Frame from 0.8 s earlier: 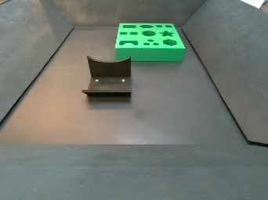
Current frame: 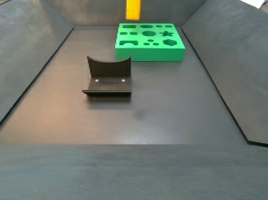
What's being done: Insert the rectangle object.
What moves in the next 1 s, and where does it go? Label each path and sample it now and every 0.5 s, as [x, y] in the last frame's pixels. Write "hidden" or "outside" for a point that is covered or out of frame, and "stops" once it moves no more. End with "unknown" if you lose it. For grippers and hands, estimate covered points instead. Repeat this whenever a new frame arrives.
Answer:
yellow rectangular block: [133, 6] [129, 11] [131, 13]

